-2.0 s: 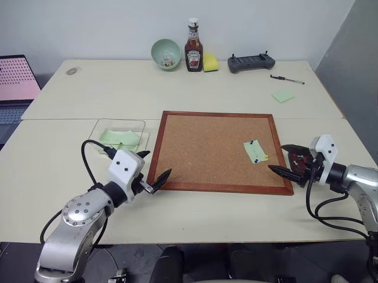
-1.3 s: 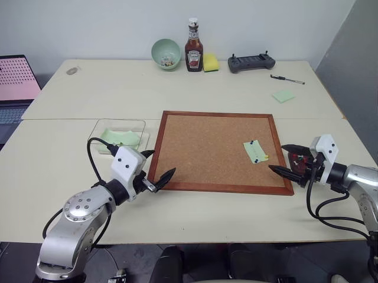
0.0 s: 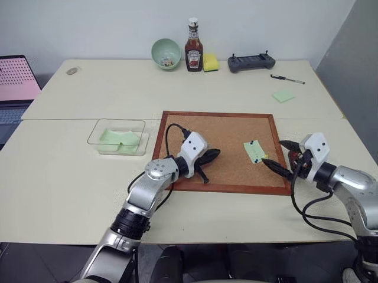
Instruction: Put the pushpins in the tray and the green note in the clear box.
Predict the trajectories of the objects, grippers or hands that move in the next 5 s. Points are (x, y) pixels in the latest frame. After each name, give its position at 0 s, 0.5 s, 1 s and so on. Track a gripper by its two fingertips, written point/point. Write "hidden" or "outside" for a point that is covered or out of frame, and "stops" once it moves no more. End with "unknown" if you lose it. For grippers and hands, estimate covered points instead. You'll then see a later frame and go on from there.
blue pushpin: (252, 142) (252, 142) (252, 142) (252, 142) (252, 142) (252, 142) (252, 142) (252, 142) (253, 131) (299, 154) (305, 161)
left gripper: (220, 150)/(220, 152) (219, 155)/(220, 157) (219, 157)/(220, 159) (220, 157)/(220, 159) stops
right gripper: (261, 159)/(278, 142) (250, 151)/(268, 137) (247, 145)/(257, 137) (250, 141)/(251, 139) (249, 141)/(251, 138) (250, 144)/(255, 139) (250, 144)/(254, 140) (250, 142)/(251, 140) (251, 131)/(252, 129) (298, 154)/(299, 152) (308, 161)/(309, 157)

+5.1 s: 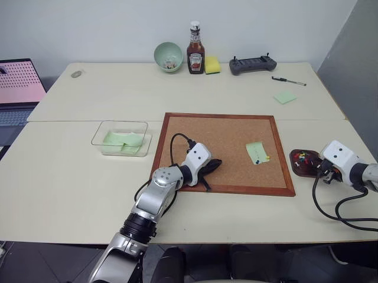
yellow pushpin: (268, 157) (268, 157) (269, 158) (269, 158) (269, 158) (270, 155) (277, 150) (303, 155) (320, 160) stops
right gripper: (309, 162)/(311, 157) (302, 160)/(313, 147) (278, 162)/(287, 149) (265, 163)/(273, 150) (266, 160)/(272, 152) (268, 156)/(270, 153) (275, 151)/(276, 149) (301, 155)/(302, 153) (318, 162)/(320, 159) (312, 172)/(321, 158) (303, 177)/(320, 156)

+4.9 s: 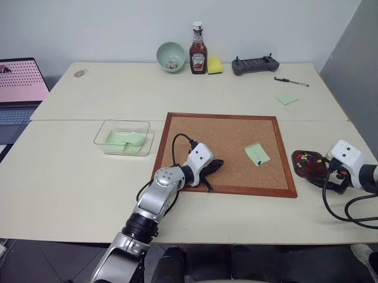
green paper note: (257, 154) (257, 154) (257, 154) (257, 154) (256, 152) (250, 144) (245, 141) (241, 139) (240, 137) stops
blue pushpin: (259, 162) (259, 162) (259, 162) (259, 162) (258, 160) (255, 153) (251, 149) (247, 146) (246, 144) stops
left gripper: (223, 160)/(224, 162) (223, 160)/(224, 162) (223, 160)/(224, 162) (223, 160)/(224, 162) (223, 160)/(224, 162) (224, 159)/(225, 161) (230, 151)/(230, 153) (236, 142)/(235, 146) (239, 136)/(238, 141) (243, 130)/(241, 136) (245, 131)/(243, 134)
right gripper: (307, 180)/(323, 158) (290, 165)/(306, 146) (256, 167)/(268, 151) (255, 165)/(262, 157) (257, 161)/(258, 159) (253, 153)/(254, 151) (249, 150)/(250, 148) (245, 147)/(246, 145) (243, 145)/(245, 143) stops

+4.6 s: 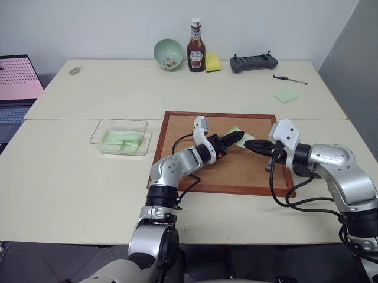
green paper note: (240, 137) (241, 134) (241, 132) (241, 130) (242, 131) (242, 132) (242, 137) (244, 139) (225, 133) (194, 121) (155, 115)
blue pushpin: (246, 144) (247, 142) (248, 139) (250, 136) (257, 131) (263, 127) (294, 143) (311, 158) hidden hidden hidden
left gripper: (244, 131)/(242, 135) (245, 131)/(244, 134) (246, 130)/(245, 132) (248, 130)/(247, 131) (247, 130)/(246, 132) (246, 130)/(245, 132) (246, 134)/(245, 136) (247, 137)/(247, 138) (228, 130)/(227, 132) (195, 119)/(195, 121) (157, 113)/(156, 115)
right gripper: (243, 145)/(245, 143) (245, 143)/(246, 140) (246, 140)/(247, 138) (249, 136)/(250, 134) (255, 132)/(256, 129) (261, 127)/(262, 125) (292, 143)/(293, 141) (309, 158)/(310, 156) (292, 157)/(296, 149) (260, 152)/(267, 136) (225, 149)/(234, 126)

